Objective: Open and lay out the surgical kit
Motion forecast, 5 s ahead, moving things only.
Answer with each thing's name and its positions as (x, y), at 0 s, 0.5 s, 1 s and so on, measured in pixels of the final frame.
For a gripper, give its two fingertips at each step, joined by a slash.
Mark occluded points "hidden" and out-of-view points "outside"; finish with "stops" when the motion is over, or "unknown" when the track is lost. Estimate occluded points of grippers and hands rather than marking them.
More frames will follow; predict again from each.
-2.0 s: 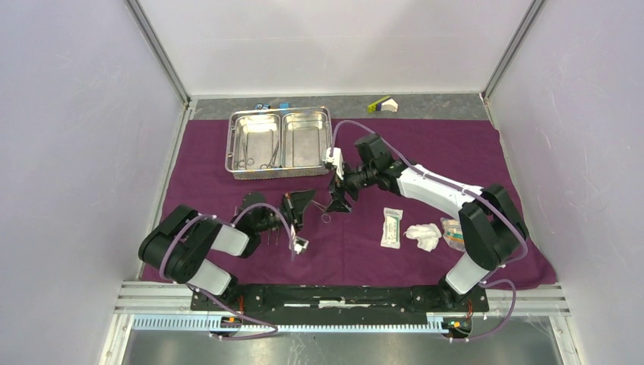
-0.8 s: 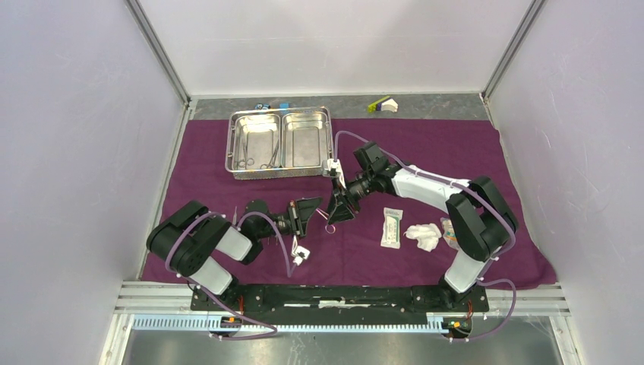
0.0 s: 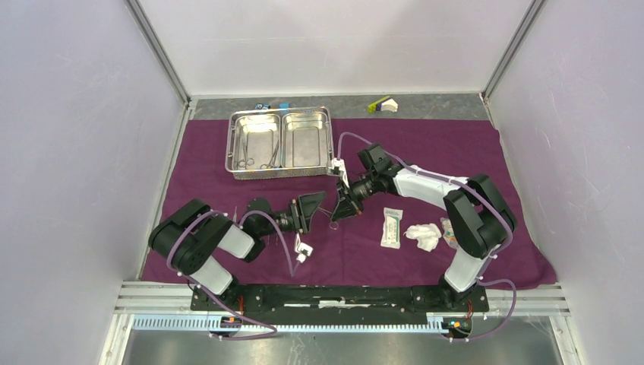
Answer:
steel ring-handled forceps: (330, 217) (336, 184) (342, 161) (341, 158) (342, 160) (343, 162) (343, 163) (346, 166) (353, 195) (354, 222) (357, 227)
robot's left gripper: (326, 193)/(324, 195) (296, 148)/(307, 166) (301, 132)/(324, 147) (320, 154)/(338, 155) (331, 150)/(343, 147) (337, 147)/(343, 145) (341, 148)/(344, 147) (344, 150)/(344, 149) (355, 177)/(356, 177) (356, 210)/(357, 210) (358, 216)/(359, 216)
robot's right gripper: (331, 219)/(331, 219) (340, 190)/(340, 190) (344, 163)/(344, 163) (344, 161)/(344, 161) (344, 165)/(344, 165) (344, 166)/(344, 166) (344, 166)/(344, 166) (344, 167)/(348, 164) (378, 161)/(391, 152) (412, 168)/(426, 162) (411, 170)/(425, 165)

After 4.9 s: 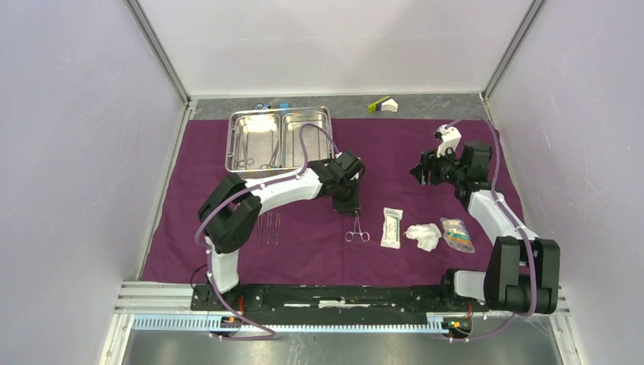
robot's left gripper: (358, 215)/(359, 215) (356, 217)/(357, 217) (354, 218)/(355, 218) (355, 219)/(356, 219) (356, 221)/(357, 221) (356, 221)/(357, 221) (357, 221)/(358, 221) (355, 221)/(358, 220) (353, 218)/(361, 216) (331, 180)/(350, 184) (294, 188)/(306, 204)
robot's right gripper: (411, 170)/(425, 165) (411, 171)/(425, 166) (411, 171)/(424, 167) (411, 172)/(424, 167) (410, 172)/(424, 167) (410, 172)/(423, 168) (410, 172)/(424, 168) (409, 173)/(423, 169) (409, 173)/(423, 169) (405, 178)/(419, 170) (386, 210)/(393, 193)

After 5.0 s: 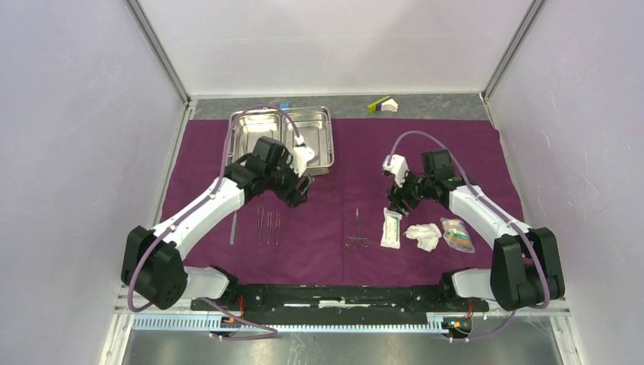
robot's left gripper: (293, 184)/(306, 199) (304, 224)/(305, 246) (308, 231)/(305, 253) (308, 241)/(302, 264) (291, 223)/(289, 250) (244, 212)/(254, 237) (201, 219)/(218, 238) (189, 233)/(206, 251) (185, 238)/(202, 256) (188, 243)/(205, 262) (183, 182)/(205, 199)
robot's right gripper: (388, 207)/(395, 191) (381, 225)/(385, 206) (385, 224)/(389, 205) (386, 224)/(390, 205) (406, 218)/(412, 200) (440, 219)/(448, 204) (433, 209)/(442, 195) (434, 214)/(442, 200) (435, 215)/(444, 201) (435, 216)/(444, 202) (428, 186)/(438, 171)

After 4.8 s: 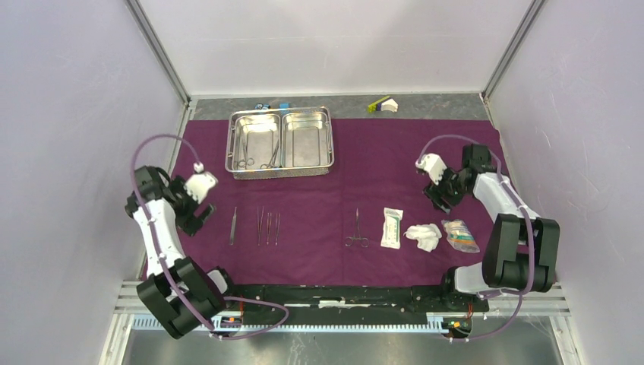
steel ring-handled forceps: (273, 158) (273, 158) (273, 158) (273, 158) (273, 158) (273, 158) (273, 158) (270, 158) (267, 158) (260, 156) (258, 153)
robot's left gripper: (180, 208)/(200, 226) (227, 138)/(250, 152) (250, 129)/(268, 137) (256, 140)/(274, 148) (260, 143)/(278, 151) (261, 149)/(278, 154) (262, 150)/(274, 154) (268, 147)/(273, 149) (271, 148)/(271, 148) (266, 146)/(266, 146) (265, 139)/(265, 139)
robot's right gripper: (434, 206)/(443, 191) (414, 163)/(426, 149) (410, 160)/(421, 147) (408, 164)/(419, 153) (407, 167)/(418, 156) (407, 169)/(418, 159) (407, 171)/(418, 160) (406, 171)/(417, 161) (406, 172)/(416, 161) (403, 171)/(414, 160) (399, 172)/(409, 161)

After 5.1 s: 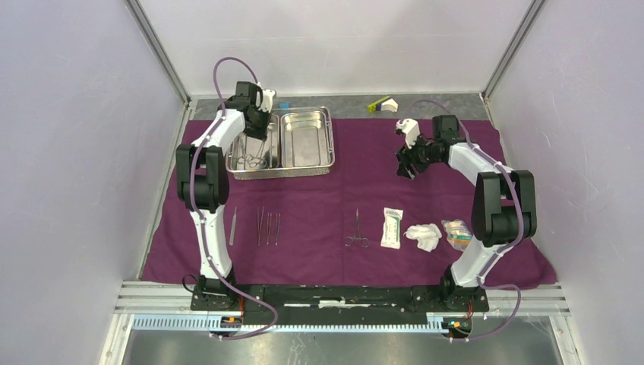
steel ring-handled forceps: (259, 153) (265, 155) (271, 157) (272, 157) (271, 157) (269, 156) (266, 154) (261, 154) (259, 153) (258, 149) (258, 143)
robot's left gripper: (265, 138)/(265, 138) (264, 123)/(264, 123) (268, 142)/(278, 145) (268, 150)/(279, 153) (266, 147)/(275, 150) (268, 144)/(272, 146) (269, 143)/(269, 143) (267, 142)/(267, 142) (264, 140)/(264, 140) (263, 135)/(263, 135) (263, 125)/(263, 125)
robot's right gripper: (397, 173)/(407, 161) (390, 171)/(399, 159) (390, 171)/(400, 159) (390, 171)/(400, 159) (390, 172)/(400, 160) (390, 172)/(399, 161) (390, 174)/(399, 162) (390, 174)/(399, 162) (390, 174)/(399, 162) (389, 174)/(398, 163) (384, 173)/(393, 161)

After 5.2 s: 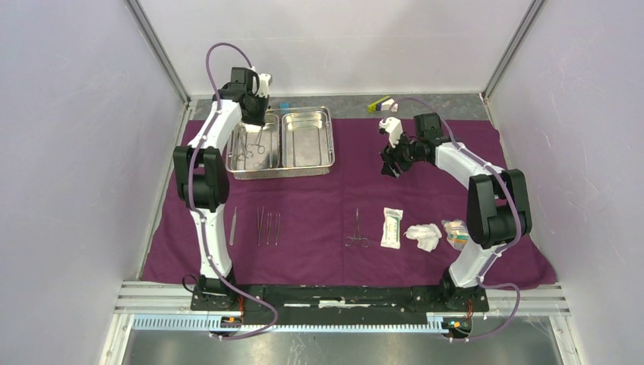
steel ring-handled forceps: (258, 141) (264, 140) (287, 163) (307, 168) (317, 171) (323, 172) (326, 173) (325, 173) (326, 173) (326, 179) (327, 198)
robot's left gripper: (264, 124)/(264, 124) (272, 122)/(272, 122) (295, 146)/(295, 146) (311, 150)/(311, 150) (319, 151)/(319, 151) (322, 153)/(322, 153) (319, 153)/(323, 152) (317, 152)/(326, 152) (322, 156)/(326, 156) (324, 156)/(325, 156) (317, 163)/(318, 163)
robot's right gripper: (381, 172)/(390, 160) (360, 157)/(368, 146) (328, 155)/(337, 146) (319, 169)/(328, 162) (317, 169)/(326, 163) (317, 172)/(320, 170) (321, 171)/(321, 171) (319, 172)/(319, 172) (319, 173)/(319, 173) (319, 173)/(321, 172) (348, 163)/(357, 153)

